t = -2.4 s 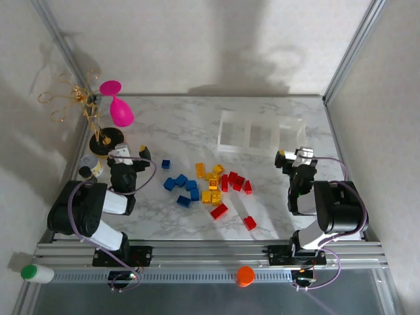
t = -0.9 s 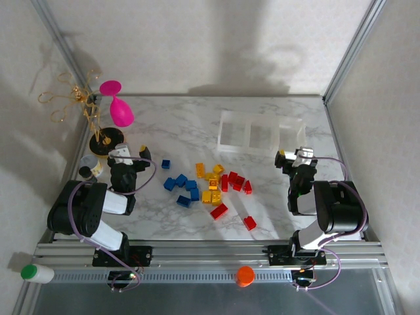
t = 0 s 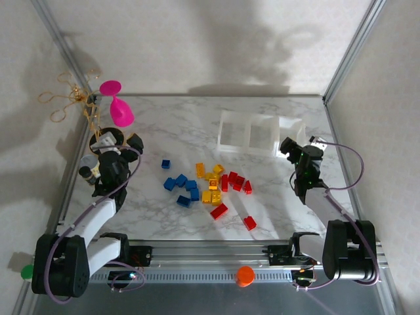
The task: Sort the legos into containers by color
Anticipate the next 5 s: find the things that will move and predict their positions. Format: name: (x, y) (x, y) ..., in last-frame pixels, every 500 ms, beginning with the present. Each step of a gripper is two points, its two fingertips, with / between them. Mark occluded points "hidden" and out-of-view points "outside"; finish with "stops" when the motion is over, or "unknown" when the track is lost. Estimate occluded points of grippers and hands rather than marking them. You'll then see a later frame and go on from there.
small red lego brick: (247, 188) (247, 188) (247, 188) (247, 188) hidden hidden hidden hidden hidden hidden (228, 127)
robot's left gripper: (113, 145)/(133, 135) (128, 156)/(144, 144) (158, 173)/(176, 167) (174, 182)/(192, 180) (176, 183)/(195, 181) (176, 182)/(196, 180) (177, 174)/(197, 172) (173, 161)/(194, 156) (169, 154)/(189, 148) (170, 152)/(190, 147) (169, 166)/(188, 161)
robot's right gripper: (290, 140)/(309, 152) (271, 152)/(290, 162) (245, 174)/(265, 178) (246, 186)/(260, 188) (245, 189)/(255, 191) (248, 189)/(256, 190) (250, 178)/(257, 178) (236, 145)/(243, 146) (228, 129)/(236, 129) (227, 128)/(240, 128) (227, 153)/(242, 152)

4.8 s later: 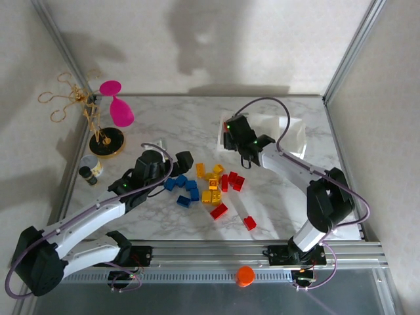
long red lego brick: (224, 183) (224, 183) hidden hidden hidden hidden (231, 135) hidden hidden (236, 138) (236, 138)
robot's left gripper: (169, 159)/(189, 154) (171, 174)/(189, 169) (170, 180)/(188, 174) (170, 180)/(188, 175) (170, 178)/(189, 173) (171, 170)/(191, 164) (171, 159)/(191, 153) (171, 157)/(190, 150) (173, 171)/(191, 166) (175, 178)/(193, 174) (174, 177)/(193, 173)
robot's right gripper: (229, 138)/(244, 138) (222, 172)/(237, 170) (223, 184)/(235, 184) (221, 186)/(230, 185) (224, 182)/(228, 182) (226, 160)/(231, 160) (230, 129)/(235, 130) (229, 128)/(240, 128) (232, 164)/(247, 165) (231, 178)/(247, 181) (232, 181)/(246, 184)

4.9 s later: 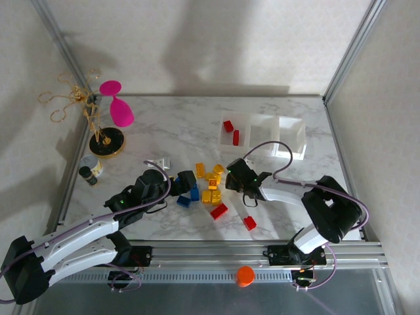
robot's left gripper: (174, 177)/(193, 173) (174, 178)/(193, 173) (175, 176)/(193, 172) (177, 162)/(197, 157) (175, 153)/(195, 148) (178, 154)/(197, 149) (172, 169)/(191, 165) (170, 173)/(189, 168) (170, 174)/(188, 169) (170, 174)/(189, 169) (173, 161)/(192, 155)
robot's right gripper: (231, 181)/(246, 184) (237, 185)/(248, 186) (241, 181)/(248, 182) (238, 138)/(245, 140) (230, 123)/(240, 125) (230, 131)/(244, 133) (226, 161)/(242, 163) (224, 170)/(240, 172) (228, 175)/(238, 177) (230, 170)/(237, 171) (233, 128)/(240, 129)

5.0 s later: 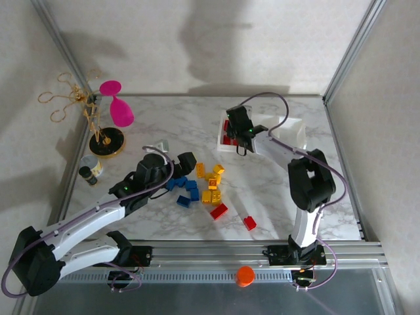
small red lego brick: (249, 223) (249, 223) (249, 223) (249, 223) (249, 223) (249, 223) (246, 224) (243, 191) hidden hidden hidden
robot's left gripper: (173, 161)/(192, 155) (173, 156)/(193, 150) (171, 160)/(189, 155) (175, 182)/(192, 177) (182, 190)/(199, 186) (181, 190)/(199, 186) (182, 190)/(200, 186) (181, 177)/(199, 173) (174, 163)/(194, 158) stops
robot's right gripper: (233, 128)/(239, 129) (229, 120)/(241, 122) (227, 140)/(245, 142) (231, 184)/(251, 185) (238, 210)/(257, 212) (239, 218)/(252, 219) (243, 219)/(251, 220) (239, 186)/(247, 186) (238, 136)/(245, 136) (233, 117)/(243, 117) (226, 129)/(242, 129)

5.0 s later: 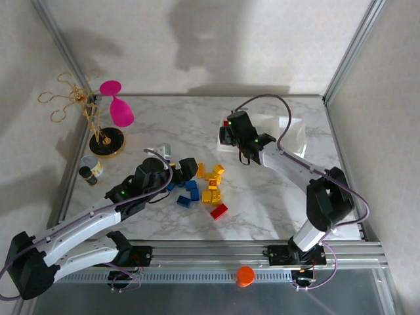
long red lego brick: (219, 211) (219, 211) hidden hidden (216, 214) (220, 216) hidden hidden (234, 131) hidden hidden
robot's left gripper: (175, 164)/(194, 160) (174, 179)/(192, 175) (167, 188)/(185, 182) (161, 188)/(180, 182) (159, 187)/(177, 181) (159, 187)/(177, 181) (160, 187)/(179, 181) (171, 176)/(189, 170) (174, 167)/(193, 160) (176, 166)/(194, 160) (166, 179)/(184, 174)
robot's right gripper: (226, 132)/(242, 132) (221, 174)/(239, 173) (214, 211)/(234, 205) (207, 214)/(228, 212) (207, 210)/(225, 208) (221, 215)/(232, 214) (222, 207)/(229, 207) (231, 147)/(238, 148) (232, 120)/(244, 121) (221, 130)/(237, 130) (213, 170)/(232, 169)

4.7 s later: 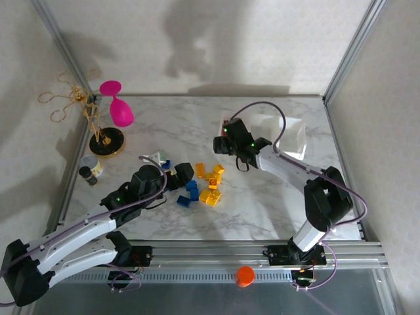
yellow lego brick: (213, 198) (213, 198) hidden hidden hidden hidden hidden hidden hidden (264, 132) (264, 132)
robot's left gripper: (172, 171)/(190, 165) (162, 183)/(180, 177) (160, 187)/(178, 180) (159, 186)/(176, 179) (159, 186)/(177, 179) (160, 186)/(178, 179) (166, 180)/(184, 174) (176, 169)/(195, 163) (177, 167)/(196, 161) (166, 173)/(185, 167) (160, 178)/(178, 172)
robot's right gripper: (219, 144)/(237, 143) (211, 183)/(231, 182) (211, 204)/(229, 203) (204, 198)/(225, 197) (218, 200)/(232, 200) (223, 198)/(231, 198) (239, 175)/(246, 176) (260, 135)/(267, 137) (255, 128)/(267, 132) (222, 160)/(239, 162) (209, 180)/(225, 182)

